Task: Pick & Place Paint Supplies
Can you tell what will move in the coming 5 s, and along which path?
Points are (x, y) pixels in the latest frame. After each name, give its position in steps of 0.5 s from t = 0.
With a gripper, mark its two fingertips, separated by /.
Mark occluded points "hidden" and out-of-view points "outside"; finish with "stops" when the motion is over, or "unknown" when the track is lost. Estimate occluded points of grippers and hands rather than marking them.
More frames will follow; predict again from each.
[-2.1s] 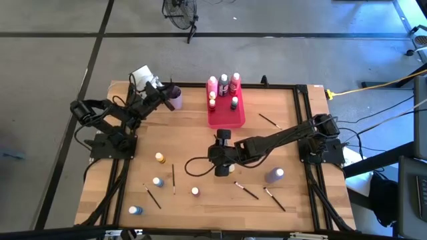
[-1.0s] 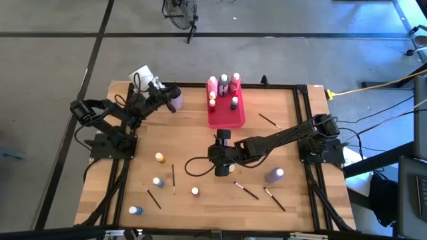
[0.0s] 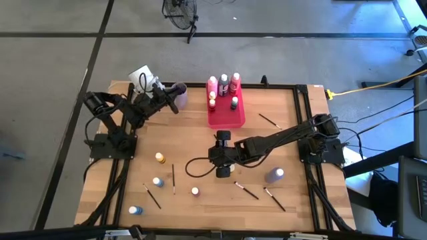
robot's left gripper: (180, 88)/(180, 88) (179, 87)/(181, 89) (179, 85)/(182, 89) (176, 92)/(176, 100) (174, 104)/(173, 113) (164, 132)/(161, 140) (160, 150)/(159, 158) (158, 148)/(156, 156) (158, 152)/(156, 160) stops
robot's right gripper: (212, 156)/(212, 149) (212, 156)/(212, 148) (212, 156)/(212, 148) (219, 144)/(222, 137) (226, 145)/(229, 137) stops

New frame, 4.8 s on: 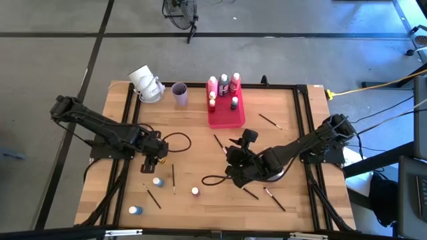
small orange paint bottle: (160, 158) (160, 158) (160, 158) (172, 145) (184, 132) (197, 123) (210, 115) (214, 112) stops
robot's left gripper: (160, 154)/(159, 162) (160, 155)/(159, 161) (160, 155)/(159, 161) (168, 143)/(167, 149) (183, 127)/(182, 134) (206, 117)/(204, 123) (216, 107)/(214, 113) stops
robot's right gripper: (226, 146)/(230, 139) (226, 147)/(230, 139) (226, 146)/(230, 139) (226, 145)/(231, 138) (229, 147)/(234, 140) (233, 149)/(238, 142) (235, 151)/(240, 144) stops

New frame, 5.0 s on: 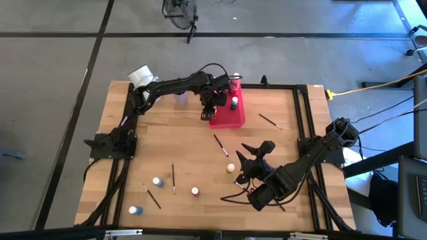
robot's left gripper: (213, 108)/(212, 114) (211, 110)/(210, 116) (212, 110)/(212, 115) (212, 110)/(212, 115) (213, 108)/(212, 116) (213, 106)/(212, 114) (211, 109)/(210, 117) (209, 138)/(205, 146) (225, 146)/(222, 155) (227, 148)/(221, 155) (229, 150)/(223, 157)
robot's right gripper: (237, 151)/(242, 144) (237, 151)/(242, 144) (237, 151)/(242, 144) (237, 151)/(242, 144) (237, 151)/(242, 144) (238, 151)/(242, 144) (239, 151)/(244, 144) (245, 161)/(249, 153) (256, 163)/(260, 154) (253, 156)/(259, 148) (252, 154)/(257, 146)

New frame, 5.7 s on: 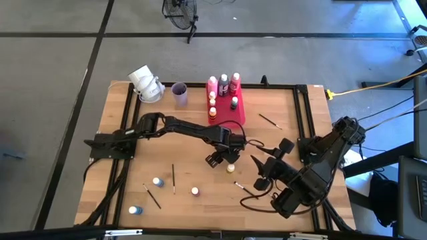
black paintbrush with silver ferrule: hidden hidden hidden hidden hidden hidden hidden hidden (204, 125) (174, 109) (171, 97)
robot's left gripper: (230, 153)/(223, 159) (228, 153)/(222, 159) (227, 154)/(222, 158) (226, 155)/(223, 157) (225, 156)/(224, 157) (225, 157)/(225, 157) (226, 146)/(226, 146) (226, 141)/(226, 141) (203, 122)/(203, 122) (175, 108)/(175, 108) (172, 95)/(172, 95)

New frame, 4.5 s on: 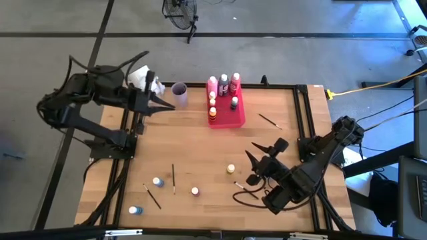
black paintbrush with silver ferrule: (174, 109) (171, 97) (170, 91) (171, 88) (173, 87) (175, 86) (177, 88) (177, 89) stops
robot's left gripper: (175, 108)/(175, 108) (172, 95)/(172, 95) (170, 89)/(170, 89) (166, 85)/(166, 85) (169, 81)/(169, 81) (173, 81)/(173, 81) (175, 82)/(175, 82) (175, 82)/(176, 83) stops
robot's right gripper: (246, 150)/(252, 143) (245, 150)/(251, 143) (244, 148)/(250, 141) (243, 141)/(249, 134) stops

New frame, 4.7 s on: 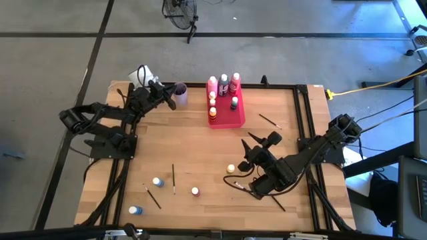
robot's left gripper: (176, 85)/(177, 85) (176, 85)/(178, 86) (177, 83)/(179, 85) (179, 82)/(183, 88) (184, 90)/(186, 96) (184, 91)/(187, 98) (186, 95)/(188, 101) stops
robot's right gripper: (242, 139)/(249, 133) (242, 139)/(249, 133) (242, 139)/(249, 133) (242, 141)/(248, 135) (243, 149)/(248, 142) (260, 166)/(266, 158) (265, 179)/(276, 170) (269, 186)/(278, 174) (284, 165)/(295, 156) (282, 169)/(292, 161) (277, 177)/(285, 167)

